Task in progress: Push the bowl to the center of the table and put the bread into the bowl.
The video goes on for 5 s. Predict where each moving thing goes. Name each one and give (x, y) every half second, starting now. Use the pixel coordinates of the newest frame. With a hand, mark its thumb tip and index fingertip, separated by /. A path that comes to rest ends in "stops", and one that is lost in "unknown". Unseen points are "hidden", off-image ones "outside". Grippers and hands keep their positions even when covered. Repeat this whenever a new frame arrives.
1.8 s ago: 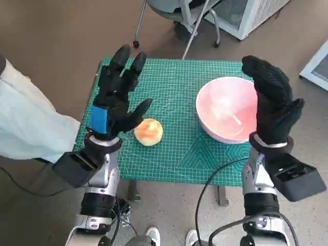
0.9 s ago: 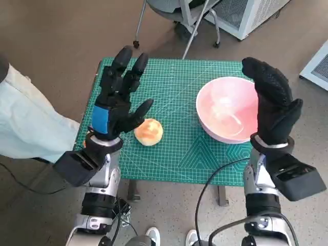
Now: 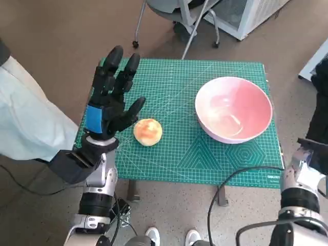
pink bowl: (234, 110) (234, 110) (233, 110) (220, 110) (200, 110) (187, 110) stops
left robot hand: (143, 98)/(137, 54) (143, 99)/(136, 54) (139, 99)/(132, 53) (129, 101)/(120, 55) (119, 106)/(107, 59) (108, 110)/(93, 64) (81, 113)/(62, 68) (70, 121)/(56, 80) (79, 130)/(71, 94) (91, 134)/(86, 101) (104, 138)/(101, 108)
right robot hand: (327, 87)/(319, 67) (327, 92)/(309, 79) (321, 94)/(296, 86) (304, 92)/(278, 84) (283, 86)/(258, 79) (269, 79)/(243, 72) (282, 60)/(254, 50) (299, 61)/(251, 40) (302, 75)/(239, 44) (299, 79)/(237, 47) (295, 82)/(235, 49)

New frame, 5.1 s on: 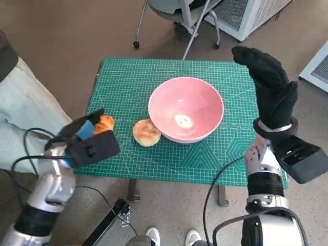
long ridged bread: (100, 133) (101, 132) (104, 131) (98, 122) (109, 109) (140, 109) (171, 109) (183, 112) (187, 117) (189, 120) (189, 120)
left robot hand: (107, 138)/(104, 110) (116, 138)/(114, 111) (112, 138)/(115, 111) (107, 129)/(111, 106) (117, 105)/(121, 89) (150, 92)/(157, 78) (182, 79)/(193, 68) (187, 92)/(202, 73) (183, 99)/(200, 67) (162, 105)/(176, 64) (136, 123)/(143, 78)
right robot hand: (295, 83)/(234, 50) (294, 83)/(234, 50) (292, 84)/(232, 52) (293, 83)/(233, 50) (294, 83)/(234, 51) (296, 86)/(236, 52) (299, 88)/(238, 53) (303, 93)/(243, 56) (305, 96)/(246, 57) (304, 96)/(246, 58) (301, 94)/(243, 57)

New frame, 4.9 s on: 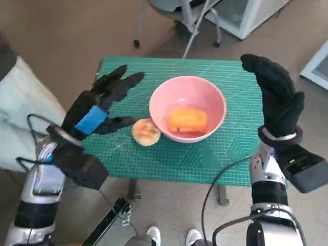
round bread bun: (147, 133) (147, 133) (147, 133) (148, 130) (146, 124) (129, 108) (112, 74) (149, 82) (186, 89) (176, 97) (181, 99)
left robot hand: (135, 120)/(143, 75) (136, 132)/(142, 90) (139, 141)/(144, 104) (148, 142)/(152, 109) (148, 138)/(152, 109) (132, 124)/(137, 93) (121, 91)/(119, 55) (153, 98)/(160, 64) (184, 106)/(201, 73) (181, 109)/(197, 69) (180, 81)/(184, 29)
right robot hand: (302, 93)/(243, 57) (298, 94)/(239, 60) (295, 95)/(236, 62) (297, 96)/(237, 62) (297, 96)/(238, 62) (298, 96)/(239, 61) (298, 95)/(240, 60) (294, 91)/(236, 58) (290, 87)/(232, 55) (297, 87)/(237, 53) (311, 85)/(249, 45)

